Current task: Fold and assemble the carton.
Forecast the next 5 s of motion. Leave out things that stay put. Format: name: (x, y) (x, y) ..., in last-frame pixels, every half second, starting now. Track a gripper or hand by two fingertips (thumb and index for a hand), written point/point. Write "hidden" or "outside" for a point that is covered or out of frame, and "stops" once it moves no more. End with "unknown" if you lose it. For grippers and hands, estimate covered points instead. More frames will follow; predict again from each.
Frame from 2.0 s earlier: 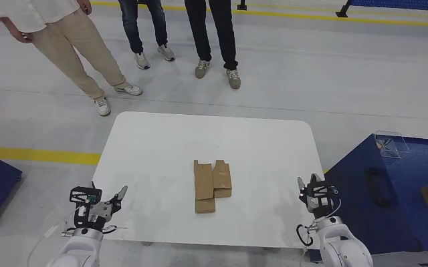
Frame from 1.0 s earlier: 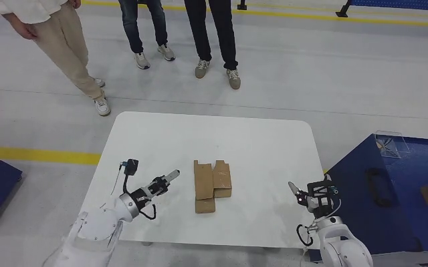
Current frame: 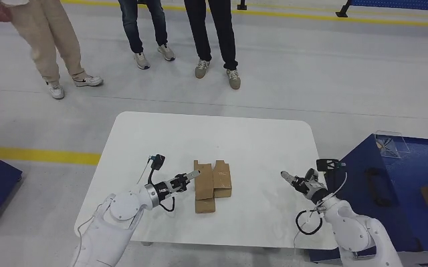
brown cardboard carton: (211, 184) (211, 184) (211, 184) (213, 184) (218, 182) (218, 182) (220, 182) (223, 181) stops
hand on the right: outside outside (33, 11)/(39, 15) (15, 21)/(21, 25) outside (12, 18)/(19, 21) (15, 11)/(21, 15) outside outside outside outside
robot's left gripper: (186, 181)/(199, 171) (186, 181)/(199, 171) (190, 185)/(208, 176) (193, 184)/(210, 176) (204, 180)/(211, 177) (199, 185)/(213, 177) (205, 185)/(214, 179) (211, 185)/(212, 185) (213, 178)/(213, 177) (204, 185)/(218, 174) (202, 187)/(216, 175)
robot's right gripper: (280, 173)/(308, 173) (240, 178)/(256, 187) (243, 171)/(257, 184) (245, 169)/(257, 183) (249, 168)/(260, 182) (251, 167)/(262, 182) (252, 166)/(262, 182) (251, 166)/(261, 182) (261, 159)/(269, 177) (256, 148)/(264, 165) (239, 162)/(251, 175)

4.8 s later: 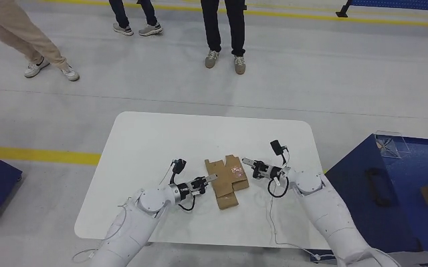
robot's left gripper: (202, 187)/(217, 175) (202, 187)/(216, 174) (203, 187)/(220, 174) (207, 187)/(224, 175) (207, 186)/(222, 174) (215, 178)/(216, 178) (219, 172)/(219, 172) (219, 180)/(219, 180) (189, 188)/(187, 173) (182, 195)/(179, 178) (182, 195)/(179, 178)
robot's right gripper: (243, 159)/(254, 171) (235, 162)/(246, 176) (239, 156)/(249, 173) (235, 159)/(245, 177) (231, 159)/(241, 178) (234, 155)/(241, 175) (245, 149)/(242, 173) (233, 165)/(232, 176) (237, 167)/(237, 167) (248, 161)/(248, 161) (249, 176)/(248, 176)

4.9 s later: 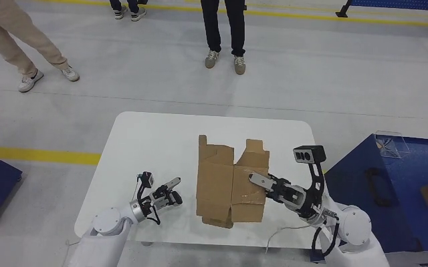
brown cardboard carton: (231, 183) (231, 173) (231, 164) (232, 158) (233, 168) (239, 169) (243, 166) (258, 155) (258, 172) (248, 181) (224, 180)
robot's right gripper: (249, 175)/(249, 175) (252, 178)/(252, 178) (227, 174)/(227, 175) (223, 166)/(223, 167) (246, 152)/(245, 153) (261, 168)/(260, 168) (265, 167)/(265, 166) (270, 165)/(270, 164) (247, 206)/(248, 205) (260, 180)/(260, 180) (236, 178)/(236, 178)

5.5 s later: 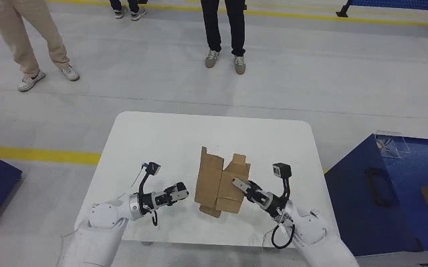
brown cardboard carton: (221, 184) (219, 192) (216, 198) (215, 182) (216, 163) (222, 168) (229, 173) (211, 205) (215, 210) (215, 209) (213, 204)
robot's left gripper: (187, 188)/(187, 193) (205, 191)/(200, 193) (208, 194)/(208, 194) (194, 164)/(194, 164) (203, 164)/(203, 164) (202, 162)/(202, 162) (170, 151)/(146, 153) (190, 155)/(171, 166) (208, 169)/(204, 178) (209, 183)/(205, 186) (204, 177)/(199, 180)
robot's right gripper: (233, 179)/(232, 179) (231, 188)/(231, 188) (230, 192)/(227, 192) (263, 190)/(244, 174) (246, 193)/(234, 175) (231, 182)/(231, 182) (236, 179)/(236, 179) (226, 211)/(226, 211) (228, 218)/(228, 218) (227, 214)/(227, 213) (226, 211)/(226, 211)

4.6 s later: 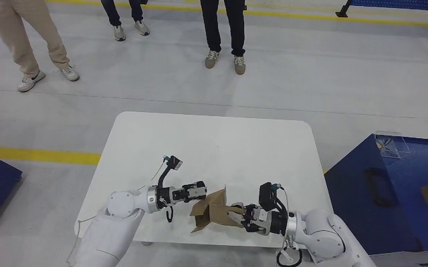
brown cardboard carton: (215, 209) (213, 203) (217, 193) (215, 194) (211, 196) (209, 193) (210, 188) (214, 180) (212, 177) (210, 174) (209, 172)
robot's left gripper: (208, 188)/(205, 190) (203, 175)/(198, 179) (191, 171)/(196, 183) (190, 183)/(207, 195) (196, 185)/(208, 190) (203, 183)/(203, 183) (206, 180)/(206, 180) (215, 185)/(215, 185) (220, 188)/(220, 187) (217, 184)/(217, 183) (216, 184)/(216, 184)
robot's right gripper: (226, 213)/(226, 213) (226, 210)/(226, 210) (231, 194)/(231, 194) (228, 198)/(228, 197) (223, 201)/(224, 201) (225, 196)/(230, 185) (257, 183)/(265, 162) (259, 184)/(267, 163) (247, 174)/(269, 158) (233, 187)/(256, 169) (234, 182)/(256, 165)

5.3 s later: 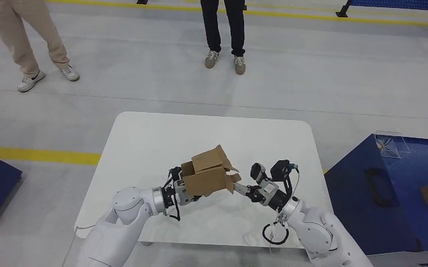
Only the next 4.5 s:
brown cardboard carton: (209, 172) (209, 171) (211, 180) (212, 185) (211, 186) (210, 187) (207, 183) (205, 179) (204, 179) (202, 178)
robot's left gripper: (215, 182)/(215, 182) (215, 181)/(215, 181) (218, 191)/(218, 191) (217, 193)/(217, 193) (217, 192)/(217, 191) (217, 193)/(217, 193) (217, 194)/(217, 194) (209, 181)/(209, 181) stops
robot's right gripper: (231, 186)/(252, 167) (230, 178)/(253, 161) (230, 175)/(253, 160) (233, 173)/(256, 158) (234, 180)/(255, 161) (223, 187)/(246, 167) (224, 184)/(246, 165) (238, 185)/(260, 167) (221, 182)/(247, 165) (222, 177)/(249, 160)

